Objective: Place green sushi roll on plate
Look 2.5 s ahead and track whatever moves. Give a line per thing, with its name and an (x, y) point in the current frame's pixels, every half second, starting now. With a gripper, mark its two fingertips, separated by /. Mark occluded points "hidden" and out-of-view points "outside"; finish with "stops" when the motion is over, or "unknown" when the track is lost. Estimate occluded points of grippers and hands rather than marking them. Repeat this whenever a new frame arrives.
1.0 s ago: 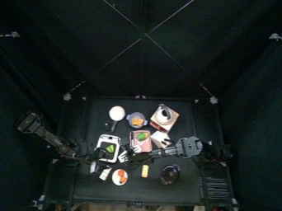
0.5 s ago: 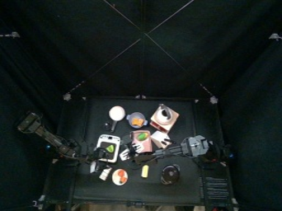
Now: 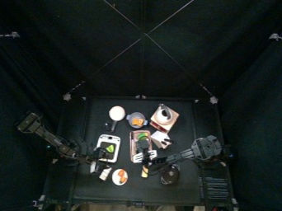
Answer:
robot's right gripper: (136, 152)/(144, 150) (138, 151)/(146, 150) (138, 151)/(147, 150) (136, 153)/(146, 151) (136, 148)/(146, 147) (138, 146)/(147, 145)

